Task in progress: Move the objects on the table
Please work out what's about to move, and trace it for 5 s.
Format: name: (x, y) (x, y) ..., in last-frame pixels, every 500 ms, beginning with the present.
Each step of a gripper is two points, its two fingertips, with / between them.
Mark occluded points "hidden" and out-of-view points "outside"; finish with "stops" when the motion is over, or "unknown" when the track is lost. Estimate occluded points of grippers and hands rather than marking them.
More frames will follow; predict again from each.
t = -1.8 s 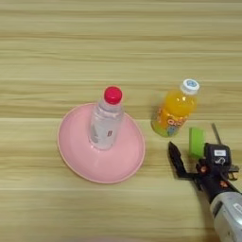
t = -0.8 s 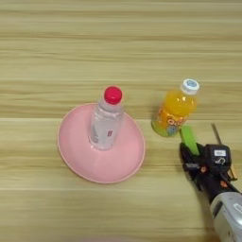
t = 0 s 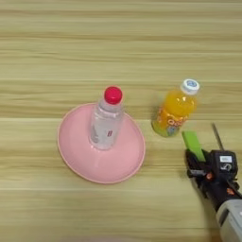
green block: (194, 146) (197, 155) (186, 149) (176, 142) (161, 135) (142, 133) (133, 133) (130, 134) (123, 141) stops
black robot gripper: (187, 150)/(202, 149) (190, 159)/(205, 158) (180, 153)/(195, 151) (169, 146)/(184, 144) (155, 139)/(169, 136) (137, 138)/(150, 135) (127, 137)/(140, 134) (124, 139)/(136, 135) (119, 140)/(135, 135) (118, 141)/(143, 134) (116, 140)/(152, 129)

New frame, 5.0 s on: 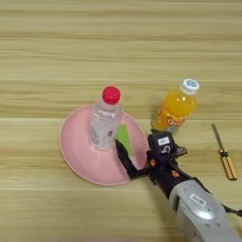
black robot gripper: (116, 140)/(152, 129) (121, 144)/(158, 134) (122, 148)/(160, 138) (107, 148)/(144, 135) (99, 142)/(135, 127) (92, 133)/(128, 118) (90, 130)/(125, 116) (87, 127)/(122, 114) (85, 126)/(120, 113) (86, 124)/(119, 112) (87, 123)/(118, 113)

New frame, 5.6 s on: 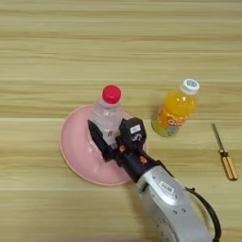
clear water bottle with red cap: (106, 119) (120, 115) (166, 125) (202, 138) (208, 136) (211, 136) stops
black robot gripper: (88, 120)/(118, 113) (102, 113)/(135, 110) (145, 123)/(183, 125) (181, 136)/(218, 143) (187, 133)/(225, 142) (184, 134)/(226, 143) (180, 134)/(226, 143) (180, 132)/(228, 141) (189, 120)/(240, 123) (195, 116)/(240, 119) outside

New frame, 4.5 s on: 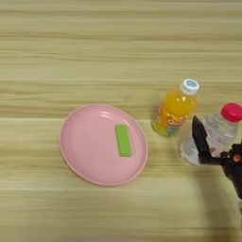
black robot gripper: (195, 116)/(240, 119) outside outside outside (240, 127)/(240, 133) (234, 134)/(240, 139) (228, 144)/(240, 148) (222, 152)/(240, 156) (218, 156)/(240, 158) (215, 159)/(240, 161) (213, 157)/(240, 159)

